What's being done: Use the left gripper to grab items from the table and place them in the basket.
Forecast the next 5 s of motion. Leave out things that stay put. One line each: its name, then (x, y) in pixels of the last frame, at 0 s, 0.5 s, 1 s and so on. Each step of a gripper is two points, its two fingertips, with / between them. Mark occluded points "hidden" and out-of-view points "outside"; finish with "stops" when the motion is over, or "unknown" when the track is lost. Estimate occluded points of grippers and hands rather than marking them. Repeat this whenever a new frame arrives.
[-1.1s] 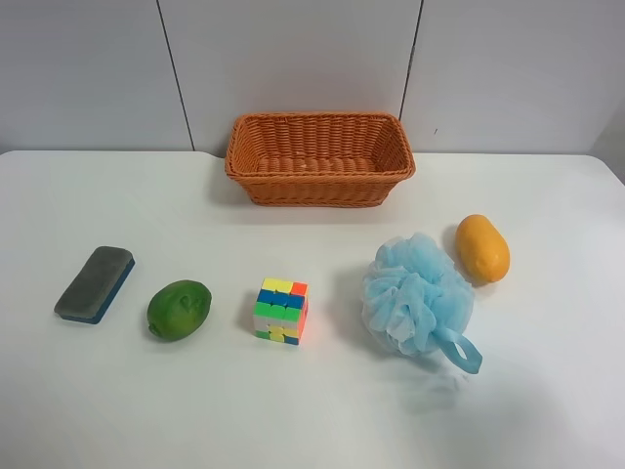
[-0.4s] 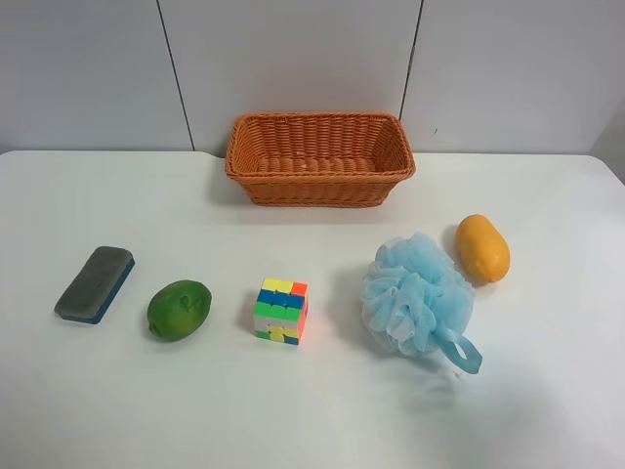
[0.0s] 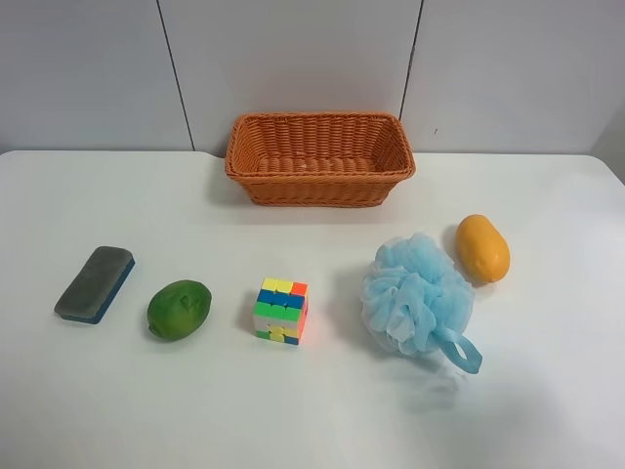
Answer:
green lime: (179, 310) (179, 310) (179, 310) (179, 310) (179, 310) (179, 311) (190, 287) (229, 167) (266, 83) (293, 114) (321, 146)
black robot gripper: outside outside (156, 270)/(149, 264) (211, 304)/(181, 286) (217, 322)/(163, 304) (216, 334)/(160, 313) (216, 305)/(173, 289) (255, 186)/(220, 174) (289, 102)/(263, 92) (307, 130)/(291, 117) (326, 159)/(319, 142)

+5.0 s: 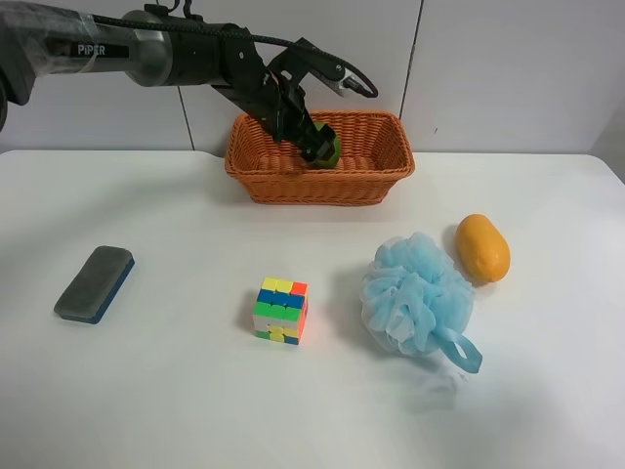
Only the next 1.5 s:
green lime: (321, 146) (320, 153) (318, 160) (316, 165)
black robot gripper: (326, 159)/(319, 142) (223, 124)/(216, 111) (119, 89)/(114, 81) (36, 62)/(31, 57)

